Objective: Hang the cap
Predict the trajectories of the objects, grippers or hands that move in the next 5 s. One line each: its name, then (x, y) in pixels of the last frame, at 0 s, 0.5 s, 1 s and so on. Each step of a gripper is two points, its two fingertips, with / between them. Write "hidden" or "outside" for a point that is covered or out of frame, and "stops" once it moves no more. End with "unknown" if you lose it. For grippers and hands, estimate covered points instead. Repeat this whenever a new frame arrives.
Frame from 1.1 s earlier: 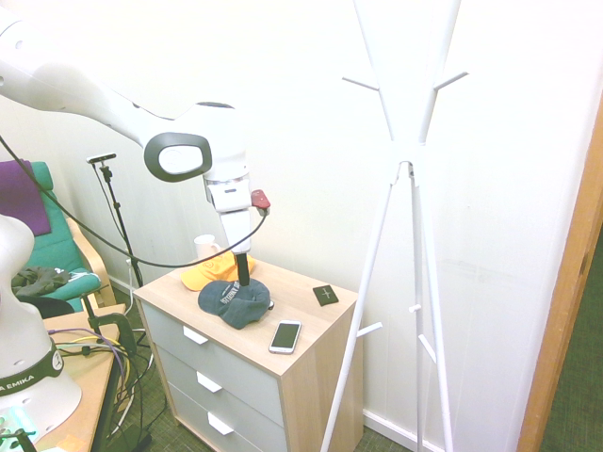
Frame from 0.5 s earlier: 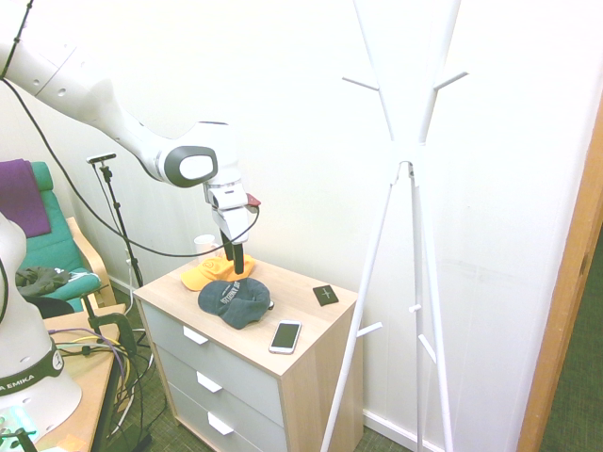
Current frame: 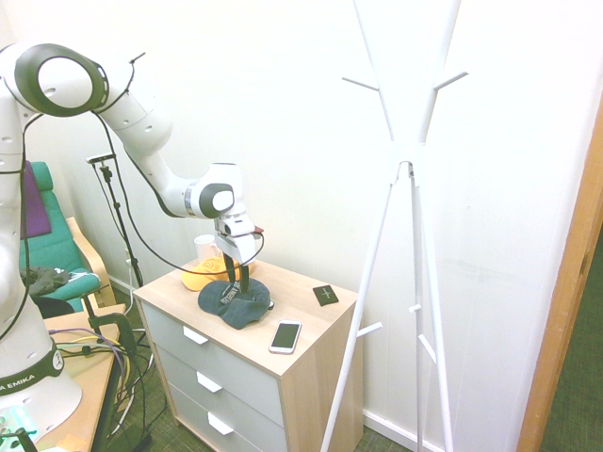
dark blue baseball cap: (236, 302) (236, 302) (236, 303) (236, 303) (236, 302) (248, 279) (283, 229) (318, 127) (320, 74) (321, 111) (333, 138)
gripper: (245, 294)/(234, 283) (249, 317)/(237, 306) (249, 318)/(238, 309) (247, 318)/(241, 312) (245, 314)/(244, 313) (252, 258)/(252, 258) (288, 178)/(288, 178) (318, 75)/(318, 75) (314, 4)/(314, 4) (312, 69)/(312, 69) (310, 74)/(309, 81)

